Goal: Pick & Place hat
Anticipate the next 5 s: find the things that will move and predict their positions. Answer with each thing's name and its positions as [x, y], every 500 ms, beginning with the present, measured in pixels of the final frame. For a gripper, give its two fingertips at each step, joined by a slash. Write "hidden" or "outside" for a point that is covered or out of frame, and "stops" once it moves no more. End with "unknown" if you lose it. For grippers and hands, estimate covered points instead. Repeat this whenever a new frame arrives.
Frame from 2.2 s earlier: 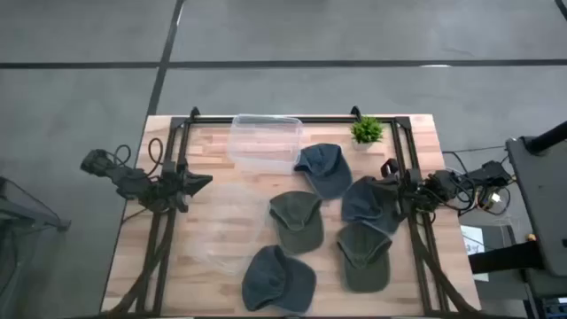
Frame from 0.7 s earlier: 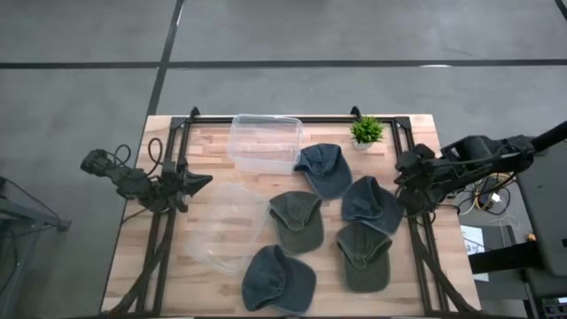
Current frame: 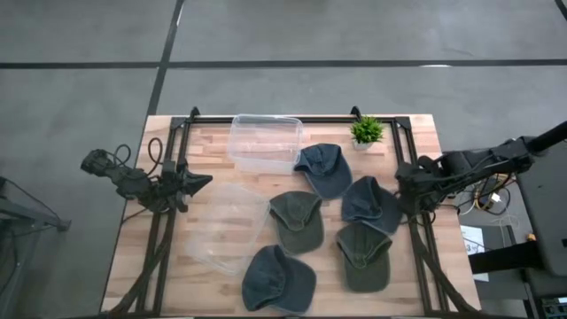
dark blue baseball cap: [372, 205] [372, 205] [372, 205] [372, 205] [372, 205] [372, 205] [372, 205] [372, 205] [368, 204] [365, 199] [363, 192]
robot's right gripper: [400, 193]/[404, 186] [393, 194]/[399, 185] [380, 187]/[391, 185] [374, 184]/[385, 182] [383, 186]/[395, 184] [385, 189]/[397, 187] [383, 193]/[394, 189] [380, 195]/[390, 191] [383, 193]/[386, 192] [388, 190]/[389, 190] [391, 180]/[391, 180]

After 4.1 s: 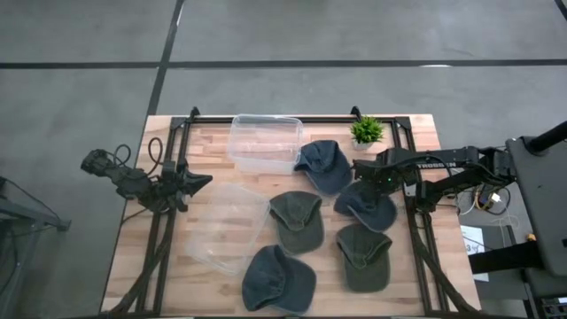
dark blue baseball cap: [367, 204] [365, 197] [363, 191] [361, 184] [322, 167] [283, 149] [267, 132] [262, 125] [262, 122] [264, 131] [270, 141]
robot's right gripper: [384, 193]/[385, 193] [388, 189]/[388, 189] [387, 178]/[388, 178] [377, 169]/[377, 169] [335, 149]/[335, 149] [304, 135]/[304, 135] [285, 115]/[285, 115] [278, 106]/[278, 106] [273, 105]/[273, 105] [272, 113]/[272, 112] [276, 126]/[276, 125]

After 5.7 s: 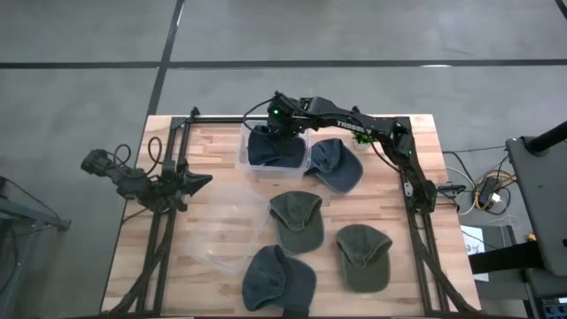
robot's right gripper: [281, 133]/[281, 133] [280, 133]/[280, 132] [277, 124]/[278, 122] [314, 126]/[314, 125] [340, 153]/[341, 151] [336, 172]/[336, 170] [336, 189]/[336, 188] [335, 205]/[335, 204] [333, 217]/[335, 211] [325, 225]/[329, 214] [319, 225]/[325, 215]

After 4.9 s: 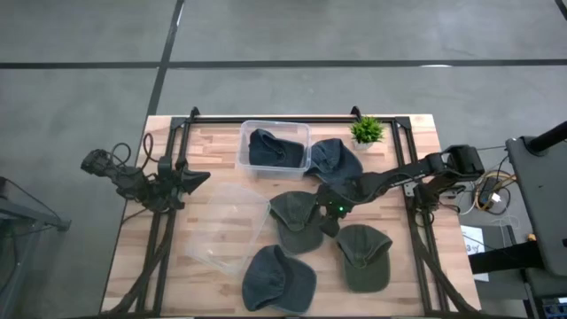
robot's right gripper: [320, 227]/[326, 216] [319, 226]/[325, 217] [321, 224]/[324, 219] [321, 218]/[322, 217] [322, 218]/[323, 216] [322, 219]/[326, 213] [331, 197]/[335, 189] [326, 189]/[330, 182] [328, 187]/[332, 179] [333, 184]/[336, 177] [336, 181]/[337, 180]

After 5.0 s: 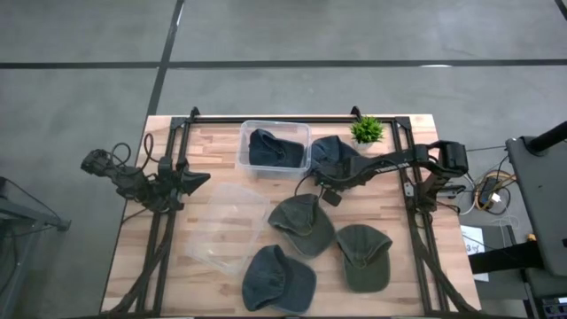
dark blue baseball cap: [336, 162] [341, 159] [339, 152] [302, 140] [278, 133] [274, 137] [273, 137] [274, 138] [275, 140] [275, 146] [275, 146]
robot's right gripper: [336, 181]/[337, 180] [348, 174]/[348, 174] [350, 170]/[350, 169] [316, 156]/[316, 156] [289, 150]/[289, 150] [285, 154]/[285, 154] [288, 153]/[288, 152] [289, 157]/[290, 153] [292, 158]/[294, 148] [291, 149]/[295, 138] [301, 156]/[304, 145]

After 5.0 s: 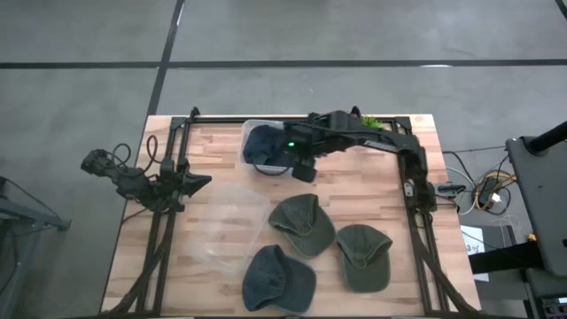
robot's left gripper: [212, 179]/[212, 179] [212, 179]/[212, 179] [210, 176]/[210, 176] [214, 176]/[214, 176] [239, 197]/[239, 197] [260, 238]/[260, 238] [239, 234]/[239, 234] [213, 233]/[213, 233] [193, 244]/[193, 244] [189, 249]/[189, 249] [189, 249]/[189, 249]
robot's right gripper: [301, 156]/[304, 145] [334, 182]/[337, 169] [353, 191]/[357, 180] [352, 199]/[354, 190] [349, 201]/[351, 193] [350, 203]/[351, 194] [343, 222]/[340, 211] [328, 257]/[325, 245] [307, 281]/[308, 269] [310, 285]/[313, 273] [310, 280]/[314, 269]

